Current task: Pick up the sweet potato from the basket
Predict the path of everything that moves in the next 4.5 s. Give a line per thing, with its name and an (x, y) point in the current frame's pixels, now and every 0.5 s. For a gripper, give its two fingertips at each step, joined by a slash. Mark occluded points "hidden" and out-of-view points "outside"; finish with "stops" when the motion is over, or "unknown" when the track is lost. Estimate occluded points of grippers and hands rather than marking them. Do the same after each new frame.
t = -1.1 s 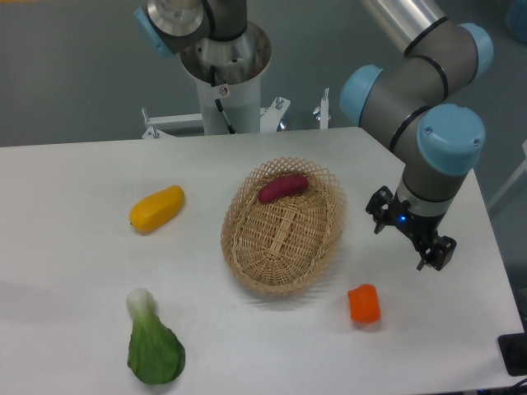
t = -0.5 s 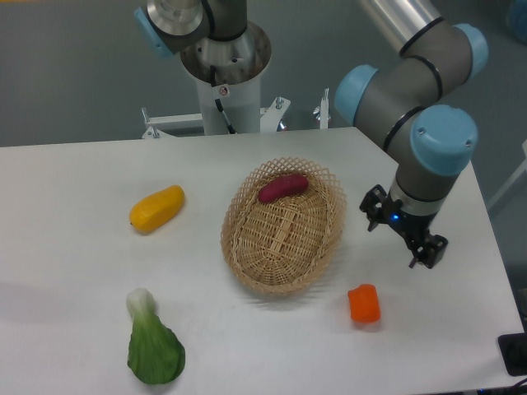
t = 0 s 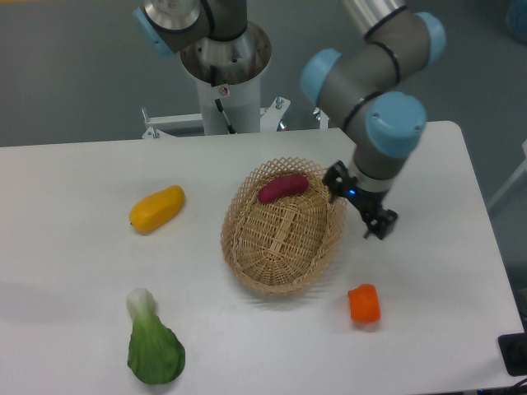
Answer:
purple sweet potato: (283, 188) (283, 188) (283, 188) (283, 188) (283, 188) (284, 188) (293, 193) (303, 198) (326, 212) (363, 238)
gripper: (366, 232)/(334, 200) (322, 212)/(296, 179) (295, 206)/(272, 172) (286, 206)/(265, 173) (286, 211)/(265, 179) (284, 205)/(269, 182) (283, 199)/(277, 191) (292, 203)/(287, 195) (320, 222)/(312, 215) (354, 247)/(348, 242)

